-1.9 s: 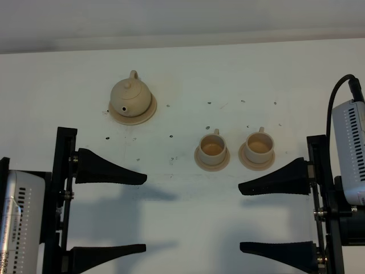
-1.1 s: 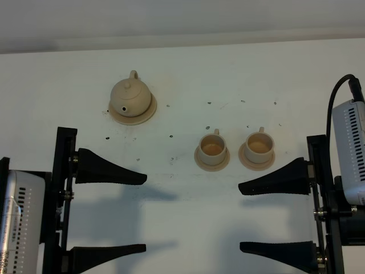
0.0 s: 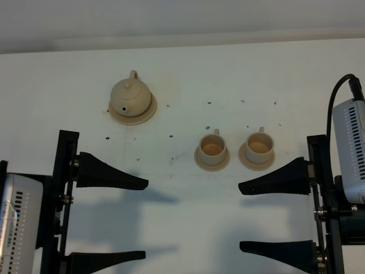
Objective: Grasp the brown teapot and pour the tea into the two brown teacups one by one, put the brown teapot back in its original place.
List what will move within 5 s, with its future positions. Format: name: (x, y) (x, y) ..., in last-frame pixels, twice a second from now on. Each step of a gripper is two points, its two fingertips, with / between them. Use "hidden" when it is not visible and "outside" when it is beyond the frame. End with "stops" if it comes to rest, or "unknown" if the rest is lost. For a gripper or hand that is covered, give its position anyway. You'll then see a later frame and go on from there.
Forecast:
left gripper: (148, 184)/(145, 255) (148, 166)/(151, 234) (125, 125)/(144, 179) (106, 109)/(130, 149) (59, 80)/(90, 112) outside outside outside outside outside outside
right gripper: (239, 187)/(240, 246) (241, 184)/(240, 235) (248, 164)/(241, 203) (260, 133)/(247, 166) (302, 85)/(279, 109) (333, 65)/(319, 95) (357, 56)/(357, 96) outside outside outside outside

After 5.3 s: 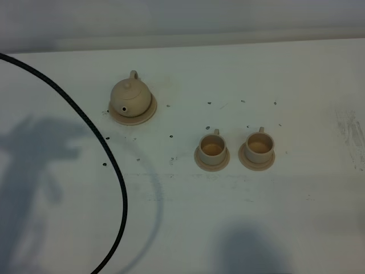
left gripper: outside outside (1, 87)/(22, 95) (14, 88)/(39, 96) (27, 88)/(55, 97) (39, 88)/(72, 97) (52, 71)/(80, 79) (61, 49)/(88, 55) (70, 37)/(98, 40) (77, 41)/(104, 43) (83, 45)/(109, 47)

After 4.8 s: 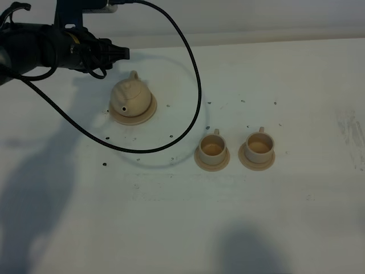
left gripper: (82, 45)/(108, 47) (85, 46)/(112, 47) (84, 42)/(111, 44) (84, 42)/(111, 45) (84, 43)/(110, 45) (83, 43)/(110, 46) (83, 44)/(110, 47) (79, 40)/(107, 44) (77, 43)/(105, 48) (76, 47)/(103, 52) (74, 45)/(101, 51)

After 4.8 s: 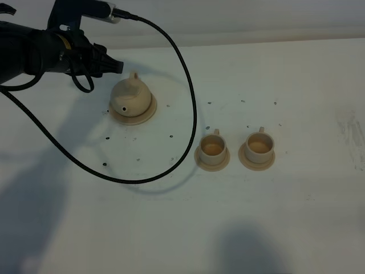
left gripper: (76, 50)/(103, 55) (71, 39)/(98, 43) (79, 56)/(105, 59) (93, 62)/(119, 61) (102, 66)/(128, 63) (106, 70)/(131, 67) (109, 74)/(134, 71) (112, 74)/(136, 71) (113, 76)/(137, 73) (110, 77)/(134, 75) (107, 76)/(131, 75)

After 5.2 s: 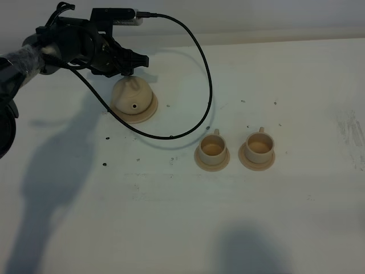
left gripper: (106, 75)/(129, 75) (106, 75)/(129, 75) (105, 75)/(127, 75) (105, 71)/(124, 73) (104, 73)/(124, 74) (101, 69)/(121, 71) (98, 64)/(118, 68) (98, 66)/(118, 69) (96, 69)/(116, 72) (93, 71)/(114, 74) (93, 74)/(114, 77)

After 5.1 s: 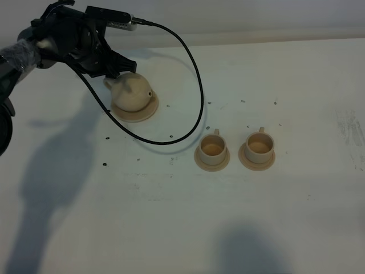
left gripper: (94, 75)/(114, 78) (95, 75)/(116, 78) (84, 68)/(106, 71) (82, 69)/(103, 71) (85, 77)/(105, 78) (81, 80)/(106, 81) (79, 82)/(107, 82) (77, 83)/(107, 83) (74, 83)/(106, 85) (71, 83)/(105, 85) (66, 78)/(101, 83)

